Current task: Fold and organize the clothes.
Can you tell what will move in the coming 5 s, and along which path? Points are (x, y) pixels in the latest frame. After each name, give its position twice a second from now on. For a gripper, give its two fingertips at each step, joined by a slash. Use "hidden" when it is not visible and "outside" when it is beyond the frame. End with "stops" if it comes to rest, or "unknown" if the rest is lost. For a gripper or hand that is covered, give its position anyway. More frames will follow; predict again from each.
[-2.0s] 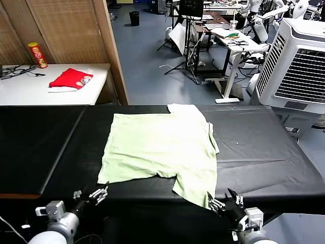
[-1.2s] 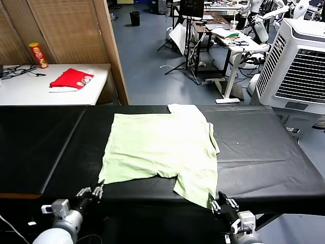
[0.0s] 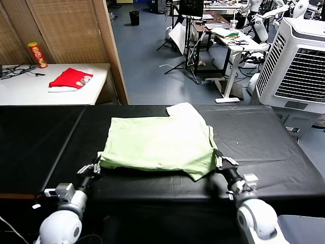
light green shirt: (162, 142) (161, 138) (160, 136) (160, 136) (160, 136) (162, 144) (164, 151) (165, 154) stops
robot's left gripper: (101, 156)/(103, 156) (102, 147)/(103, 147) (101, 144)/(103, 144) (96, 153)/(114, 154) (103, 160)/(116, 160) (106, 161)/(108, 161) (101, 169)/(102, 170) (88, 183)/(104, 188) (85, 143)/(105, 144) (96, 123)/(113, 124) (108, 128)/(124, 129)
robot's right gripper: (210, 143)/(209, 144) (207, 136)/(206, 137) (210, 140)/(203, 140) (218, 155)/(201, 159) (212, 158)/(206, 160) (219, 164)/(217, 164) (220, 182)/(217, 182) (233, 168)/(212, 172) (225, 124)/(208, 126) (212, 114)/(197, 116) (208, 117)/(194, 119)

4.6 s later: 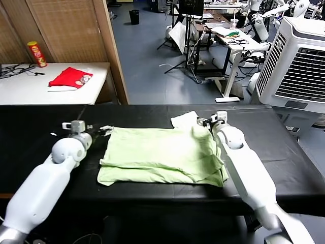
light green shirt: (165, 154) (165, 154) (165, 154) (163, 154) (160, 155) (158, 157) (159, 160) (160, 164) (160, 164) (160, 164) (158, 160)
robot's left gripper: (99, 125)/(115, 126) (109, 128)/(124, 129) (116, 132)/(120, 132) (115, 128)/(116, 129) (106, 129)/(108, 130) (105, 143)/(106, 143) (104, 161)/(105, 161) (94, 161)/(111, 164) (92, 156)/(110, 155) (97, 159)/(111, 158) (105, 153)/(107, 153)
robot's right gripper: (210, 114)/(195, 116) (208, 117)/(194, 118) (200, 120)/(195, 121) (201, 116)/(200, 116) (209, 121)/(207, 121) (214, 144)/(212, 144) (212, 155)/(210, 156) (224, 131)/(206, 134) (211, 132)/(195, 134) (206, 136)/(198, 138) (207, 134)/(205, 134)

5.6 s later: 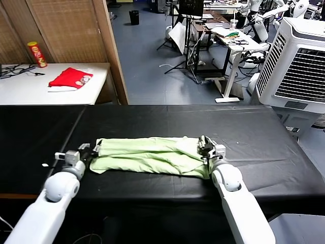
light green shirt: (154, 156) (154, 156) (156, 156) (150, 155) (134, 154) (136, 154) (146, 154) (150, 154) stops
robot's left gripper: (99, 140)/(103, 141) (88, 146)/(106, 147) (100, 156)/(111, 156) (103, 156)/(105, 156) (80, 145)/(82, 146) (104, 147)/(106, 147) (152, 148)/(153, 149) (159, 146)/(165, 148) (151, 136)/(170, 140) (126, 141)/(145, 144) (121, 145)/(141, 148)
robot's right gripper: (207, 137)/(199, 137) (214, 141)/(198, 142) (212, 142)/(195, 144) (213, 144)/(196, 146) (214, 145)/(196, 147) (218, 148)/(200, 150) (220, 149)/(201, 151) (216, 147)/(198, 150) (191, 145)/(175, 150) (174, 150)/(159, 156) (168, 153)/(167, 153)

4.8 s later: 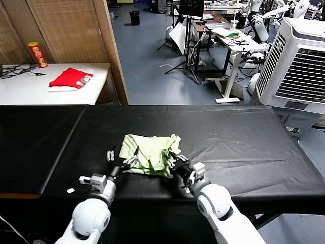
robot's left gripper: (122, 143)/(141, 147) (119, 146)/(139, 149) (118, 148)/(138, 151) (117, 152)/(136, 154) (116, 153)/(135, 155) (115, 154)/(135, 156) (115, 154)/(134, 157) (114, 155)/(133, 157) stops
robot's right gripper: (168, 152)/(163, 154) (179, 152)/(178, 152) (190, 150)/(174, 153) (186, 138)/(170, 140) (180, 143)/(164, 146) (183, 142)/(167, 145) (173, 143)/(158, 147) (176, 146)/(160, 149) (170, 145)/(163, 147) (172, 143)/(167, 144) (171, 144)/(170, 144)

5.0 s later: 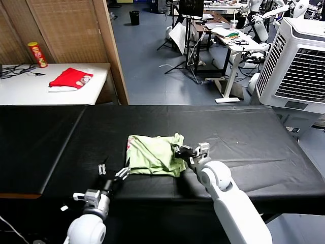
light green shirt: (156, 155) (157, 154) (159, 154) (159, 154) (159, 154) (159, 154) (154, 154) (118, 152) (83, 143) (102, 148) (120, 167)
robot's left gripper: (113, 156)/(132, 158) (112, 156)/(132, 158) (111, 155)/(131, 157) (120, 153)/(136, 151) (127, 148)/(139, 142) (131, 151)/(142, 144) (137, 148)/(138, 147) (108, 147)/(110, 146) (68, 127)/(70, 127) (106, 140)/(108, 141) (141, 161)/(153, 166)
robot's right gripper: (171, 144)/(170, 144) (178, 134)/(177, 134) (186, 133)/(179, 134) (206, 133)/(190, 137) (206, 138)/(188, 144) (205, 139)/(188, 144) (204, 139)/(186, 145) (206, 141)/(189, 146) (203, 142)/(185, 147) (206, 147)/(188, 151) (198, 157)/(181, 161)

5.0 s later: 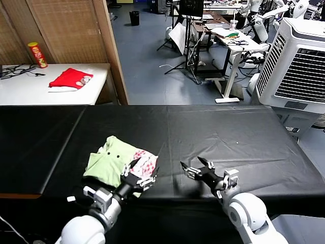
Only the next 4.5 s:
light green shirt: (120, 167) (120, 167) (120, 167) (145, 155) (155, 150) (156, 150) (156, 150) (159, 149) (162, 148) (162, 148)
robot's left gripper: (141, 161)/(153, 166) (134, 154)/(154, 163) (126, 155)/(147, 163) (117, 156)/(139, 162) (115, 156)/(137, 162) (94, 140)/(116, 144) (66, 137)/(91, 139) (67, 139)/(91, 140) (70, 140)/(94, 141) (73, 141)/(97, 142)
robot's right gripper: (198, 157)/(181, 161) (174, 162)/(158, 162) (154, 162)/(148, 162) (167, 146)/(165, 146) (194, 139)/(184, 141) (170, 134)/(154, 143) (133, 142)/(118, 156) (146, 141)/(132, 153) (157, 142)/(141, 152) (162, 146)/(146, 156)

